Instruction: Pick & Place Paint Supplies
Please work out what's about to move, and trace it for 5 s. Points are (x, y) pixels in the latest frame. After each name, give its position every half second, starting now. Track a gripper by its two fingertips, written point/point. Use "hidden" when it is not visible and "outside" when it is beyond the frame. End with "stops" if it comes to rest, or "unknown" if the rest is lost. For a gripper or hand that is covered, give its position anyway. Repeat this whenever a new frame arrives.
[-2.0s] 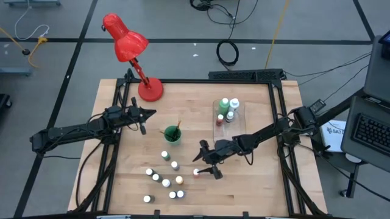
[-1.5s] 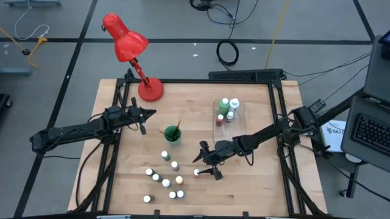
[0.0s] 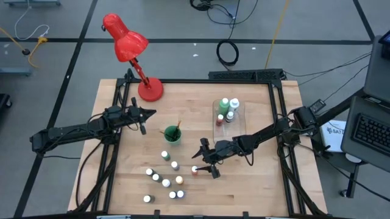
robot's left gripper: (156, 111)/(156, 111) (156, 111)/(156, 111) (156, 111)/(156, 111) (156, 111)/(156, 112) (156, 111)/(156, 112) (156, 111)/(156, 112) (153, 105)/(153, 106) stops
robot's right gripper: (194, 169)/(191, 158) (194, 169)/(191, 158) (194, 169)/(191, 158) (190, 167)/(188, 156) (187, 158)/(188, 147) (185, 161)/(185, 150) (191, 169)/(188, 158) (209, 169)/(203, 159) (207, 166)/(202, 156) stops

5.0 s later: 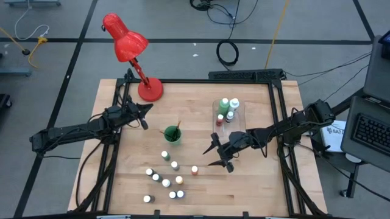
robot's right gripper: (206, 164)/(202, 154) (206, 164)/(202, 154) (207, 164)/(203, 154) (207, 164)/(203, 154) (206, 164)/(201, 153) (202, 160)/(198, 148) (201, 159)/(198, 147) (199, 163)/(198, 151) (199, 164)/(197, 153) (196, 164)/(195, 152) (193, 176)/(190, 165)

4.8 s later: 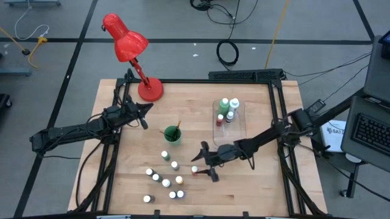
orange paint bottle with white cap: (194, 171) (194, 171) (195, 170) (203, 159) (230, 129) (238, 119) stops
robot's right gripper: (193, 172)/(190, 161) (193, 176)/(189, 165) (192, 174)/(190, 168) (198, 166)/(197, 161) (232, 122)/(235, 118) (236, 116)/(239, 112) (235, 115)/(238, 112) (233, 116)/(237, 109) (231, 127)/(234, 115) (230, 134)/(232, 122) (209, 153)/(208, 139)

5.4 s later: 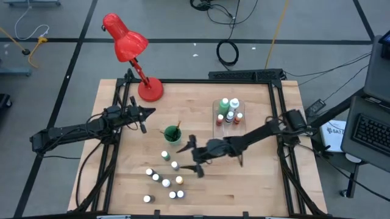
robot's left gripper: (155, 109)/(156, 109) (155, 109)/(156, 110) (155, 110)/(156, 110) (157, 113)/(157, 114) (156, 118)/(156, 118) (162, 143)/(162, 144) (163, 156)/(162, 158) (164, 149)/(161, 161) (167, 149)/(164, 163) (168, 149)/(166, 161) (168, 148)/(166, 159)
robot's right gripper: (180, 168)/(177, 154) (178, 168)/(175, 155) (182, 167)/(178, 154) (229, 138)/(230, 129) (236, 131)/(236, 131) (237, 130)/(237, 130) (238, 130)/(238, 129) (237, 131)/(237, 130) stops

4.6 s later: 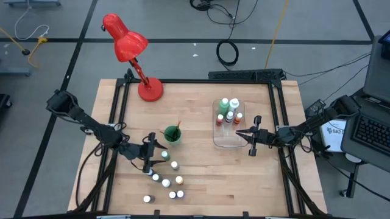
small green paint bottle with white cap: (166, 156) (166, 156) (166, 156) (166, 154) (165, 151) (173, 145) (210, 131) (227, 125) (226, 126) stops
robot's left gripper: (168, 150)/(166, 161) (168, 148)/(167, 159) (168, 147)/(167, 156) (168, 150)/(166, 159) (167, 153)/(167, 157) (170, 140)/(170, 145) (211, 124)/(211, 129) (229, 119)/(230, 123) (229, 123)/(230, 127) (227, 122)/(229, 130) (214, 116)/(215, 131)

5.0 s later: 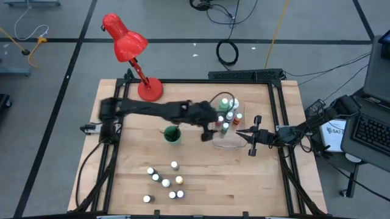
robot's left gripper: (214, 116)/(215, 131) (161, 114)/(161, 119) (154, 131)/(154, 132) (156, 128)/(156, 128) (156, 128)/(156, 128) (156, 131)/(156, 131) (156, 133)/(156, 133) stops
robot's right gripper: (237, 133)/(237, 131) (236, 133)/(237, 132) (236, 134)/(237, 132) (223, 148)/(223, 148) (194, 188)/(191, 182) (175, 196)/(175, 182) (178, 201)/(177, 187) (178, 200)/(178, 187) (179, 199)/(178, 186) (178, 196)/(179, 183) (178, 196)/(179, 183)

